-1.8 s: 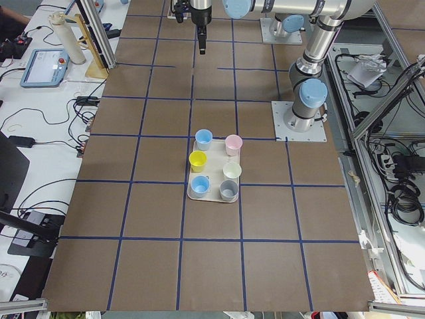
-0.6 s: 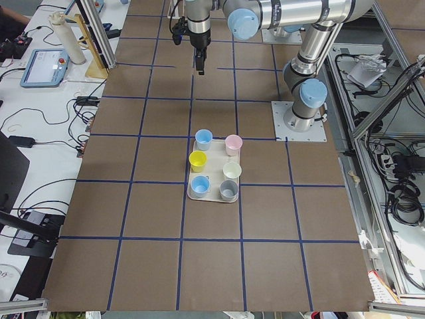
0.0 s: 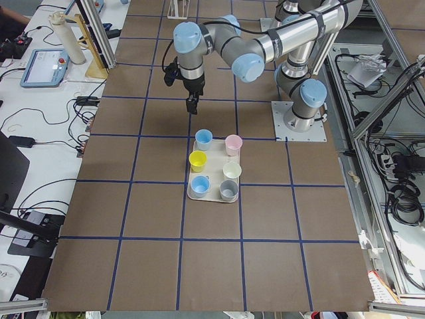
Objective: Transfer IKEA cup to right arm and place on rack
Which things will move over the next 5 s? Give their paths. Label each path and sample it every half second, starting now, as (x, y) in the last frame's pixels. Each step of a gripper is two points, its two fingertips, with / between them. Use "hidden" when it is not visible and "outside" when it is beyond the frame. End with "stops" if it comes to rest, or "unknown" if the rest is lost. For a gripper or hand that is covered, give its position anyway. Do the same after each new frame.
yellow cup: (198, 161) (198, 161) (198, 161) (198, 161) (198, 161) (198, 160) (197, 156) (197, 141) (197, 105) hidden hidden
robot's left gripper: (195, 112)/(201, 95) (182, 154)/(193, 138) (181, 174)/(194, 159) (183, 174)/(197, 160) (186, 175)/(197, 160) (192, 168)/(197, 162) (197, 161)/(197, 160) (191, 152)/(191, 152) (193, 111)/(193, 111) (191, 57)/(191, 57) (191, 18)/(191, 17)

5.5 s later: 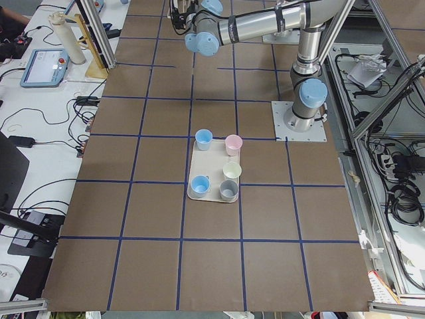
robot's left gripper: outside outside outside outside outside outside outside outside outside outside (197, 24)/(192, 6)

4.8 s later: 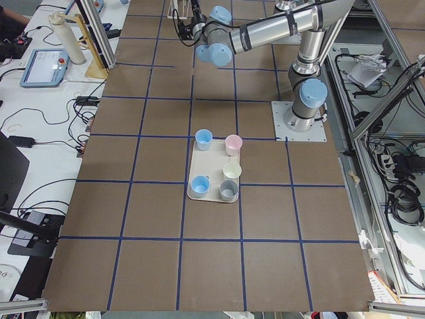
robot's left gripper: (197, 16)/outside (197, 38)/(192, 19) (196, 68)/(194, 49) (190, 87)/(192, 71) (185, 68)/(191, 55) (195, 48)/(198, 35) (197, 46)/(199, 32) (196, 47)/(198, 33) (198, 48)/(200, 34) stops

